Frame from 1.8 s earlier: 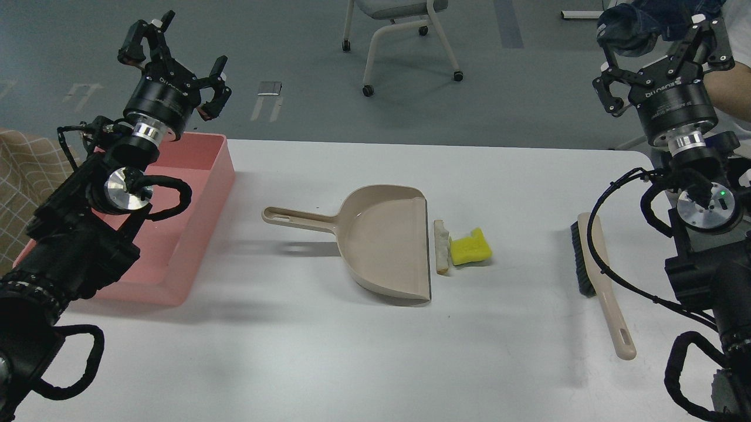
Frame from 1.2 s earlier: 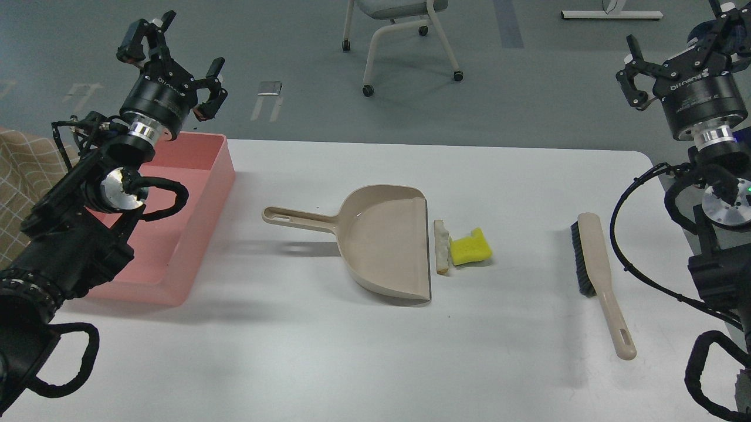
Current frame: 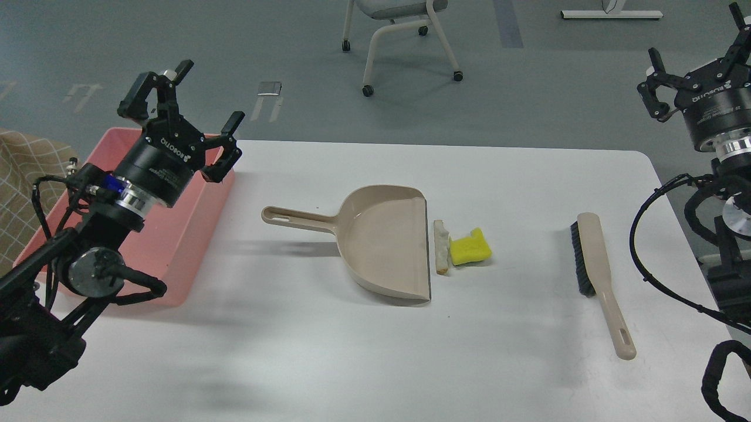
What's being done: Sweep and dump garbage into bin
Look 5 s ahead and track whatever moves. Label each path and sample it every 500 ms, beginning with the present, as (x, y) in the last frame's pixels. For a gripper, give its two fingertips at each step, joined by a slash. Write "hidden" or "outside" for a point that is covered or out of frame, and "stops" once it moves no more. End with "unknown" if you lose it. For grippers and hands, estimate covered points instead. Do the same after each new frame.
beige dustpan: (366, 239) (366, 239) (366, 239) (366, 239) (366, 239) (366, 239) (369, 236) (378, 227) (376, 224) (371, 226) (370, 230)
robot's left gripper: (190, 69)/(238, 115) (229, 155)/(261, 197) (274, 194)/(290, 232) (289, 211)/(297, 242) (294, 208)/(301, 236) (289, 205)/(294, 232) (297, 209)/(298, 221) (302, 209)/(302, 216) stops
robot's right gripper: (735, 6)/(659, 46) (736, 10)/(660, 50) (739, 13)/(662, 53) (746, 20)/(669, 59) (746, 20)/(669, 60) (745, 23)/(668, 62) (744, 26)/(667, 65) (744, 29)/(670, 71) outside/(736, 114) (625, 231)/(664, 245) (612, 268)/(655, 281)

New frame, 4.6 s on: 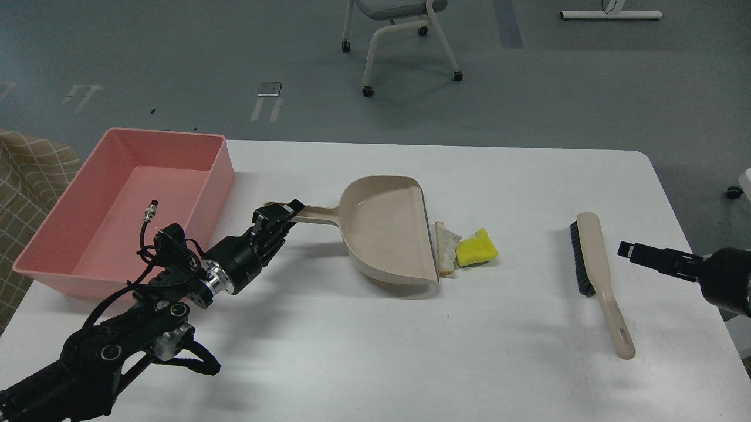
beige dustpan: (370, 227) (370, 230) (370, 231) (370, 231) (369, 229) (368, 230) (366, 232) (370, 229) (368, 222) (365, 214) (363, 194)
beige hand brush: (601, 279) (601, 279) (601, 279) (601, 279) (589, 276) (554, 269) (518, 261) (459, 243) (463, 227) (480, 210) (539, 220)
yellow and green sponge: (476, 249) (476, 249) (476, 249) (476, 249) (475, 248) (472, 248) (468, 247) (420, 237) (398, 227) (383, 218) (378, 199)
piece of bread: (447, 249) (447, 249) (447, 249) (447, 249) (446, 249) (444, 249) (442, 249) (399, 245) (378, 237) (362, 230) (359, 212)
robot's left gripper: (299, 206)/(298, 212) (299, 210)/(298, 216) (300, 211)/(299, 216) (301, 209)/(300, 214) (299, 208)/(298, 214) (299, 210)/(298, 215) (296, 212)/(295, 217) (299, 208)/(298, 214) (299, 201)/(298, 206) (290, 197)/(290, 204) (284, 181)/(284, 188)
robot's right gripper: (620, 250)/(661, 262) (610, 272)/(651, 284) (590, 283)/(623, 293) (584, 290)/(611, 297) (591, 298)/(597, 299) (590, 298)/(590, 298) (537, 283)/(537, 283) (460, 264)/(460, 264) (401, 259)/(401, 259) (482, 233)/(482, 233) (539, 242)/(539, 242)

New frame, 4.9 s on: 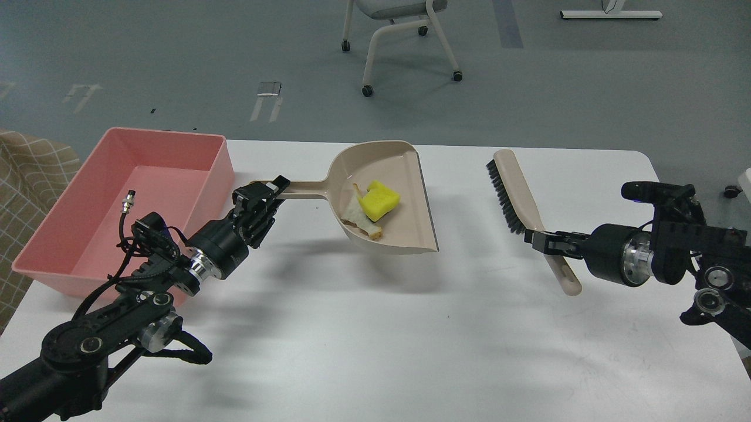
beige dustpan: (364, 196) (357, 182) (354, 181) (356, 178) (356, 178) (351, 176) (292, 142) (196, 100) (133, 110) (113, 167) (90, 163)
beige hand brush: (530, 216) (616, 258) (629, 291) (628, 284) (623, 288) stops
yellow and green sponge: (379, 200) (372, 185) (370, 184) (370, 183) (370, 183) (367, 180) (306, 147) (210, 106) (146, 118) (139, 173) (122, 173)
piece of bread: (359, 213) (354, 199) (352, 198) (352, 196) (352, 196) (349, 194) (292, 161) (202, 119) (139, 131) (115, 185) (91, 182)
robot's left gripper: (285, 182)/(285, 189) (278, 168)/(278, 175) (275, 166)/(275, 173) (275, 165)/(275, 171) (275, 165)/(276, 171) (272, 163)/(273, 170) (228, 133)/(230, 141) (107, 100)/(113, 109) (12, 135)/(19, 144) outside outside
robot's right gripper: (532, 239)/(532, 239) (611, 275)/(611, 275) (625, 312)/(628, 313) (621, 302)/(628, 304) (614, 297)/(636, 306) (621, 256)/(652, 270) (650, 67)/(642, 111) (629, 56)/(593, 104) (645, 63)/(607, 110) (657, 70)/(615, 116) (686, 86)/(641, 130)

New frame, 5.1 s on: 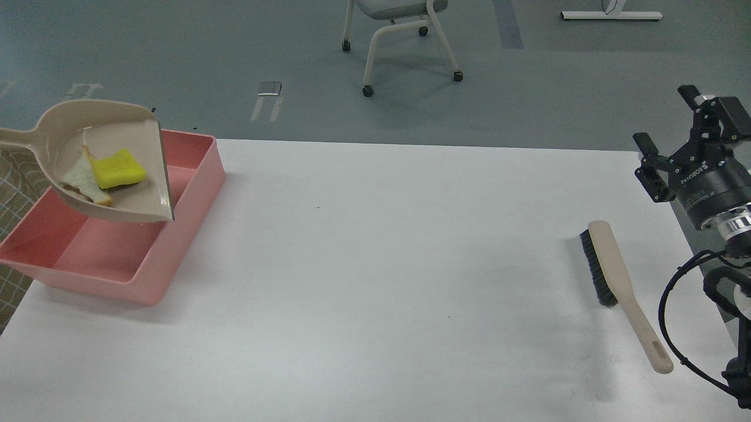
beige dustpan: (84, 158) (77, 141) (35, 143) (44, 132) (72, 79) (211, 90) (329, 170) (332, 197) (336, 224) (337, 235) (336, 238)
yellow and green sponge: (117, 169) (130, 161) (132, 216) (133, 238) (133, 238) (133, 238) (133, 238) hidden hidden hidden (133, 238)
piece of bread: (86, 177) (90, 164) (87, 181) (120, 197) (171, 211) (171, 211) (171, 211) hidden hidden hidden (171, 211)
robot's left gripper: outside outside outside outside outside (122, 37)/(123, 46) (278, 158)/(277, 165) (285, 185)/(282, 193) (271, 182)/(263, 210) (232, 162)/(223, 193) (95, 14)/(123, 68)
robot's right gripper: (686, 87)/(641, 130) (685, 89)/(640, 132) (688, 96)/(641, 138) (688, 102)/(640, 143) (694, 107)/(644, 147) (700, 85)/(646, 128) (703, 77)/(648, 121) (701, 81)/(646, 125) (700, 82)/(645, 126) (703, 83)/(648, 127) (719, 75)/(659, 119)

